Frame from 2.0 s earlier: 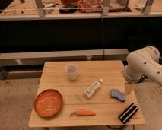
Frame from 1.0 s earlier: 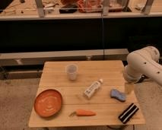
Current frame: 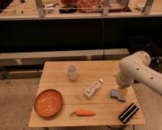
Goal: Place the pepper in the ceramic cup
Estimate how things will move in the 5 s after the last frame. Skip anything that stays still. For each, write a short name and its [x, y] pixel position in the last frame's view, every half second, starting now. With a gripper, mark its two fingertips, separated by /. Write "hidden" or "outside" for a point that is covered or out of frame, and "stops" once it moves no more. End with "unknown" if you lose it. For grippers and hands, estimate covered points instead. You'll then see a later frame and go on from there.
orange carrot-shaped pepper: [84, 113] [84, 113] [84, 113] [84, 113] [84, 113] [84, 113] [84, 113] [84, 113] [84, 113] [83, 111] [83, 110]
robot's right gripper: [119, 98]/[113, 79] [115, 104]/[108, 85] [107, 109]/[100, 90] [100, 113]/[92, 94] [96, 115]/[88, 97] [94, 118]/[86, 100] [93, 119]/[86, 101] [92, 118]/[85, 102] [90, 115]/[86, 105] [90, 113]/[87, 106] [88, 109]/[88, 108]

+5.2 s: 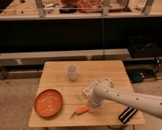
orange carrot-shaped pepper: [83, 110] [83, 106] [83, 106] [83, 106] [82, 105] [82, 104] [82, 102] [81, 100] [81, 95] [82, 91] [82, 87]
robot's right gripper: [88, 109]/[88, 108] [89, 106]/[88, 105] [89, 107]/[87, 103] [89, 108]/[87, 101] [88, 104]/[87, 103] [88, 103]/[87, 102] [87, 101]/[87, 100] [87, 99]/[87, 98] [88, 94]/[87, 93] [88, 91]/[88, 90] [89, 87]/[89, 86]

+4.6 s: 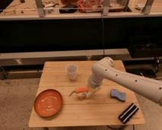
orange carrot-shaped pepper: [82, 90] [83, 86] [83, 82] [81, 78] [79, 75] [76, 73] [74, 71] [74, 69] [74, 68] [74, 67] [74, 66]
robot's right gripper: [88, 90]/[88, 89] [89, 87]/[89, 85] [89, 82]/[89, 81] [88, 78]/[88, 77] [86, 76]/[85, 74] [83, 74]/[82, 72] [82, 72]/[81, 71] [82, 70]/[81, 69] [81, 69]/[81, 68] [81, 68]/[81, 67] [81, 69]/[80, 66]

